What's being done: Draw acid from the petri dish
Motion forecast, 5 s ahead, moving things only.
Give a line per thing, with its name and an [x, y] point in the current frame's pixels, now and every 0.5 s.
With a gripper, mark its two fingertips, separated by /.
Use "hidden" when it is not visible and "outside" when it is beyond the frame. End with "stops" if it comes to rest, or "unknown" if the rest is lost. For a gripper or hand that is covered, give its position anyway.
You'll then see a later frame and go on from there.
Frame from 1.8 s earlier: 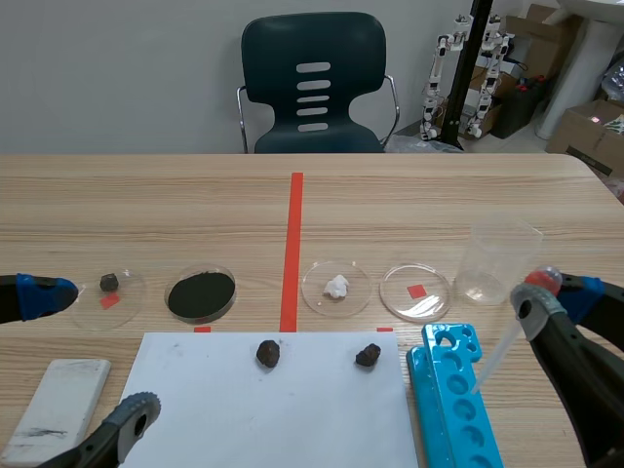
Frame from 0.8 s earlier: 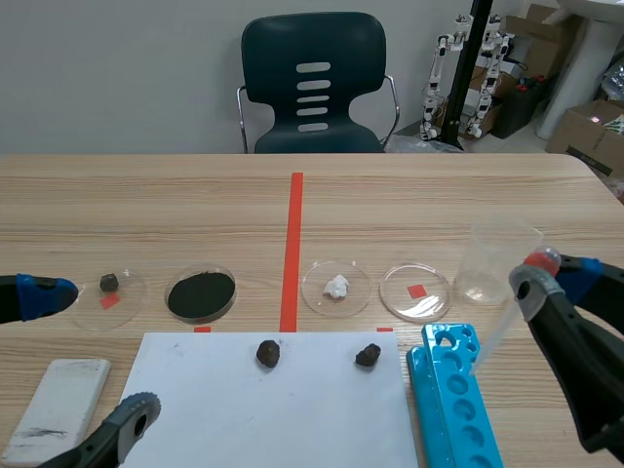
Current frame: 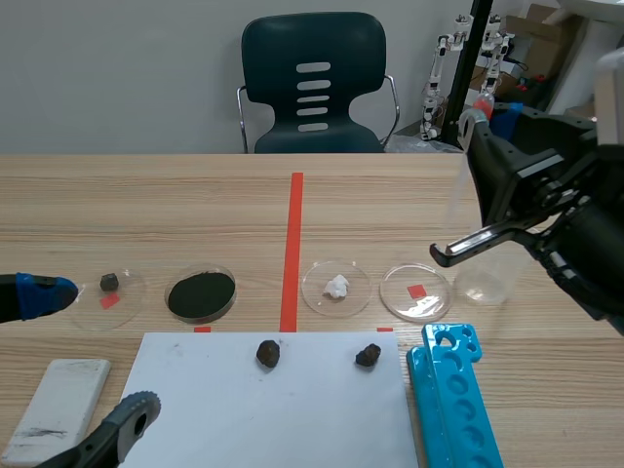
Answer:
plastic dropper with red band: [468, 157] [462, 185] [444, 219] [432, 230] [425, 239] [426, 243] stops
robot's right gripper: [477, 121]/[487, 118] [469, 153]/[476, 151] [454, 189]/[457, 188] [440, 206]/[443, 205] [433, 209]/[436, 208] [434, 220]/[437, 219] stops

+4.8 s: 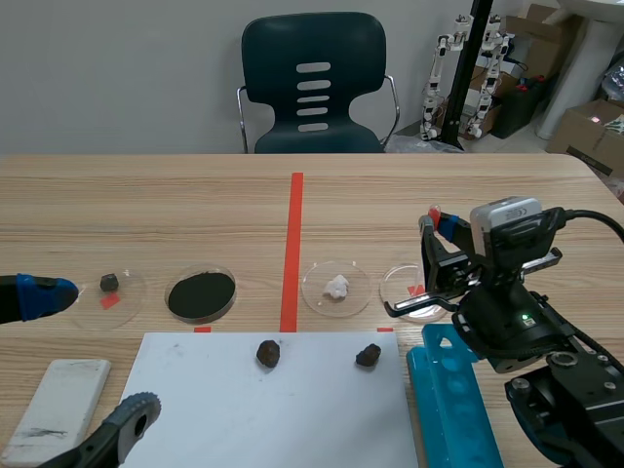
plastic dropper with red band: [426, 248] [426, 248] [426, 248] [431, 221] [438, 203] [437, 254] [434, 303] stops
robot's right gripper: [431, 221]/[440, 219] [431, 221]/[440, 219] [431, 221]/[440, 219] [439, 192]/[448, 190] [446, 135]/[458, 130] [442, 247]/[456, 240] [438, 274]/[453, 264] stops

